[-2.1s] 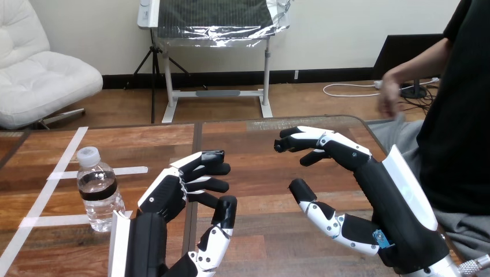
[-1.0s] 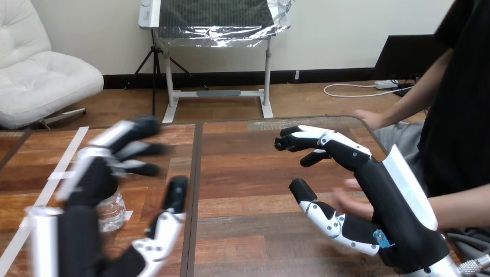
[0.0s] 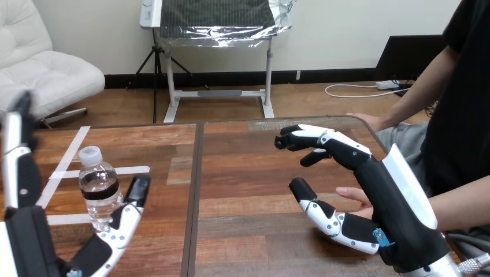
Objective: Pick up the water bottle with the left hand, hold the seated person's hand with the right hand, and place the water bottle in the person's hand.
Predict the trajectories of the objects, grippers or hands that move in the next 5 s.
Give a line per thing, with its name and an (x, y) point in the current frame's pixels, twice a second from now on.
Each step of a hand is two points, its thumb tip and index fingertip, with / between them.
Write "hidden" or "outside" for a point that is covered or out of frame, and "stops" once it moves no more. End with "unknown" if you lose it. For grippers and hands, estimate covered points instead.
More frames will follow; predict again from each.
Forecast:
left robot hand: (142, 178)/(27, 93) (140, 171)/(27, 97) (137, 164)/(27, 102) (134, 158)/(27, 106) (137, 161)/(39, 115) (139, 163)/(52, 123) (138, 164)/(55, 128) (134, 165)/(51, 129) (132, 166)/(49, 133) (127, 167)/(47, 134) (127, 168)/(52, 137)
human hand (farther from camera) on the left: (366, 126)/(347, 115) (367, 127)/(350, 116) (368, 128)/(353, 118) (369, 129)/(357, 119) (368, 128)/(355, 118) (367, 127)/(353, 117) (366, 127)/(350, 116) (366, 126)/(345, 114) (365, 125)/(343, 113) (368, 127)/(352, 117) (371, 130)/(360, 121)
human hand (nearer to camera) on the right: (336, 191)/(316, 212) (335, 191)/(315, 213) (335, 191)/(315, 213) (334, 191)/(314, 214) (334, 190)/(313, 214) (335, 189)/(313, 214) (336, 191)/(312, 216) (335, 192)/(311, 216) (335, 192)/(309, 215) (335, 191)/(305, 214) (335, 190)/(303, 213)

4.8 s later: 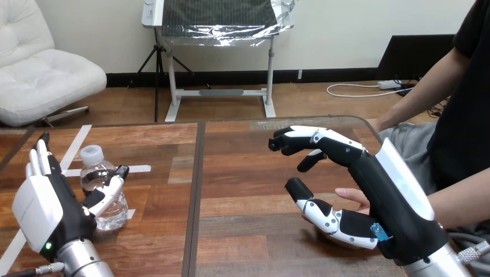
clear water bottle with black band: (102, 191) (102, 191) (102, 191) (103, 191) (105, 189) (108, 187) (109, 186) (109, 186) (111, 188) (112, 188) (116, 188)
left robot hand: (124, 167)/(45, 134) (131, 169)/(61, 141) (138, 170)/(75, 146) (142, 169)/(81, 147) (143, 167)/(82, 147) (144, 165)/(82, 147) (143, 174)/(84, 153) (139, 191)/(86, 166) (141, 196)/(87, 174) (143, 197)/(89, 176) (146, 197)/(93, 175)
human hand (farther from camera) on the left: (371, 129)/(360, 121) (371, 130)/(361, 121) (370, 129)/(361, 121) (362, 124)/(352, 119) (345, 112)/(334, 117) (328, 101)/(315, 116) (322, 106)/(308, 121) (323, 117)/(307, 130) (321, 125)/(308, 132) stops
human hand (nearer to camera) on the right: (335, 191)/(302, 213) (334, 190)/(305, 213) (334, 190)/(307, 212) (335, 190)/(311, 211) (337, 188)/(316, 210) (338, 187)/(321, 208) (339, 188)/(322, 210) (338, 191)/(320, 213) (338, 191)/(321, 213) (339, 189)/(324, 213) (341, 189)/(326, 213)

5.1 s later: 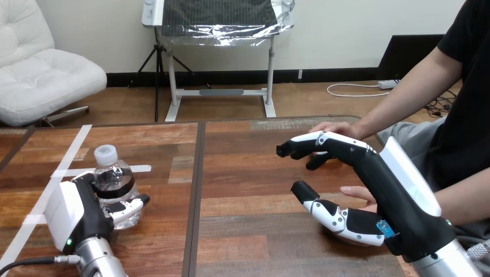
clear water bottle with black band: (117, 188) (118, 188) (112, 186) (110, 182) (116, 177) (121, 171) (127, 164) (138, 155) (155, 137) (167, 132) (163, 137)
left robot hand: (147, 197)/(93, 175) (148, 197)/(95, 175) (145, 188)/(85, 176) (147, 178)/(81, 177) (155, 172)/(85, 176) (161, 165)/(89, 170) (168, 159)/(94, 162) (180, 152)/(103, 152) (200, 138)/(117, 132) (213, 135)/(126, 126) (209, 140)/(123, 132)
right robot hand: (297, 184)/(279, 151) (298, 184)/(280, 151) (298, 184)/(280, 151) (298, 184)/(280, 151) (297, 186)/(280, 152) (296, 188)/(278, 153) (299, 197)/(283, 154) (309, 217)/(296, 155) (361, 215)/(345, 142) (397, 211)/(381, 136) (412, 226)/(390, 154)
human hand (farther from camera) on the left: (322, 128)/(309, 133) (320, 118)/(307, 130) (323, 116)/(308, 131) (323, 118)/(309, 132) (323, 119)/(308, 133) (322, 122)/(308, 135) (320, 126)/(308, 138) (317, 129)/(309, 142) (316, 135)/(312, 154) (313, 134)/(310, 153) (319, 133)/(314, 152)
human hand (nearer to camera) on the right: (341, 189)/(326, 213) (340, 185)/(329, 209) (349, 188)/(337, 210) (353, 188)/(340, 211) (353, 188)/(340, 211) (353, 188)/(338, 208) (353, 187)/(334, 206) (354, 187)/(332, 206) (351, 186)/(329, 204) stops

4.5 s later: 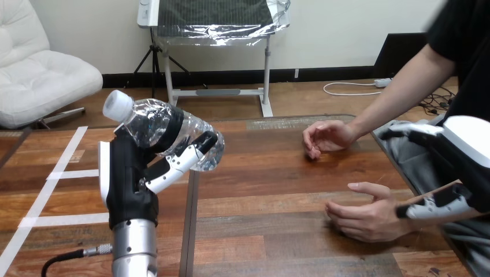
clear water bottle with black band: (167, 132) (163, 137) (160, 143) (160, 144) stops
left robot hand: (213, 135)/(126, 126) (209, 140)/(123, 132) (206, 145)/(119, 138) (207, 146)/(119, 139) (205, 145)/(118, 139) stops
right robot hand: (397, 211)/(381, 136) (412, 226)/(390, 154) (427, 240)/(399, 172) (429, 252)/(398, 187) (426, 250)/(392, 193) (423, 248)/(388, 195) (430, 250)/(393, 199) (436, 253)/(399, 202) (439, 253)/(402, 203) (437, 251)/(402, 202) (431, 250)/(399, 201)
human hand (farther from camera) on the left: (313, 134)/(310, 153) (319, 133)/(314, 152) (324, 133)/(317, 152) stops
human hand (nearer to camera) on the right: (348, 186)/(326, 204) (347, 186)/(327, 203) (346, 186)/(327, 202) (347, 189)/(328, 204) (343, 193)/(328, 206) (341, 196)/(329, 206) (339, 195)/(330, 205) (338, 196)/(330, 205) stops

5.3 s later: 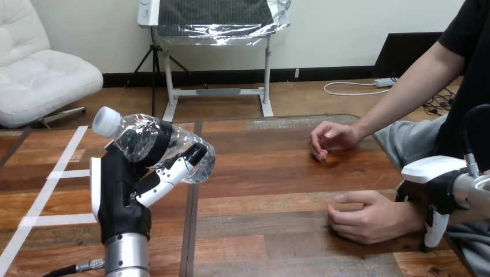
clear water bottle with black band: (156, 145) (155, 145) (154, 145) (151, 144) (147, 144) (146, 144) (145, 144) (145, 144) (148, 144) (151, 144) (152, 143)
left robot hand: (202, 146)/(115, 142) (201, 146)/(114, 142) (200, 145)/(112, 142) (197, 144)/(109, 141) (194, 143)/(106, 141) (192, 143)/(104, 141) (191, 144)/(104, 141) (191, 144)/(104, 142) (195, 144)/(107, 141) (197, 145)/(109, 140) (199, 144)/(111, 139)
right robot hand: (427, 249)/(398, 200) (421, 244)/(399, 198) (417, 241)/(398, 195) (420, 238)/(395, 193) (420, 235)/(396, 192) (418, 232)/(398, 191) (416, 229)/(399, 190) (412, 227)/(400, 190) (408, 226)/(399, 187) (405, 226)/(399, 181) (402, 220)/(398, 170)
human hand (nearer to camera) on the right: (335, 199)/(328, 207) (334, 197)/(328, 204) (332, 194)/(328, 202) (333, 191)/(328, 199) (334, 186)/(328, 197) (334, 184)/(328, 194) (334, 183)/(328, 192) (333, 184)/(328, 191) (329, 188)/(326, 193) (327, 187)/(324, 192) (325, 179)/(322, 184)

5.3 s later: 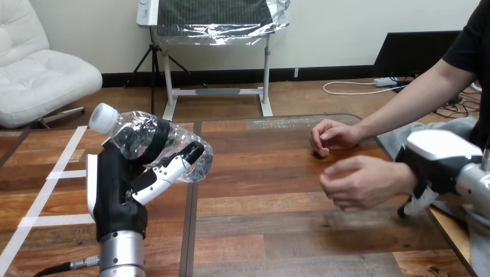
clear water bottle with black band: (153, 143) (162, 140) (180, 136) (198, 132) (225, 123) (255, 116) (273, 114) (272, 121) (277, 123) (283, 125) (288, 128)
left robot hand: (200, 144)/(112, 138) (208, 143)/(122, 135) (224, 143)/(138, 127) (240, 143)/(155, 119) (268, 138)/(183, 107) (298, 137)/(214, 99) (315, 137)/(232, 98) (315, 142)/(234, 103) (320, 145)/(239, 105) (324, 147)/(244, 107) (329, 150)/(250, 109)
right robot hand: (400, 213)/(397, 162) (397, 199)/(394, 145) (392, 191)/(389, 135) (387, 183)/(384, 125) (378, 174)/(374, 113) (369, 171)/(363, 107) (362, 170)/(356, 105) (363, 171)/(357, 106) (366, 175)/(357, 110) (369, 179)/(358, 114) (372, 182)/(358, 117)
human hand (nearer to camera) on the right: (324, 172)/(321, 178) (321, 153)/(316, 160) (316, 145)/(307, 161) (312, 137)/(299, 162) (301, 126)/(287, 164) (293, 121)/(279, 172) (300, 115)/(271, 167) (299, 121)/(269, 173) (303, 122)/(276, 174) (308, 124)/(282, 176) (313, 125)/(288, 178)

